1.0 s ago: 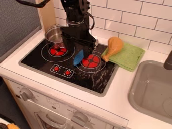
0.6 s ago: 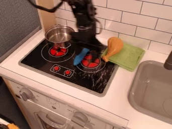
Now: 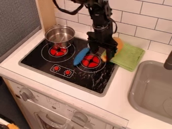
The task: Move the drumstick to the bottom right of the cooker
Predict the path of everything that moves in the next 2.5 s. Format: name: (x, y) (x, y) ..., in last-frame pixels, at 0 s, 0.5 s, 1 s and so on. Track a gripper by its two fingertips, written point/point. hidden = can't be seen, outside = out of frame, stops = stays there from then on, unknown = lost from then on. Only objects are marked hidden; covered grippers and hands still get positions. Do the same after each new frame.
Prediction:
orange toy drumstick: (114, 48) (112, 46) (111, 47) (94, 41) (90, 57) (91, 70)
black robot gripper: (94, 53)/(108, 61) (97, 56)/(105, 60) (98, 57)/(104, 60) (79, 54)/(86, 58) (74, 70)/(81, 74) (72, 78)/(85, 84)

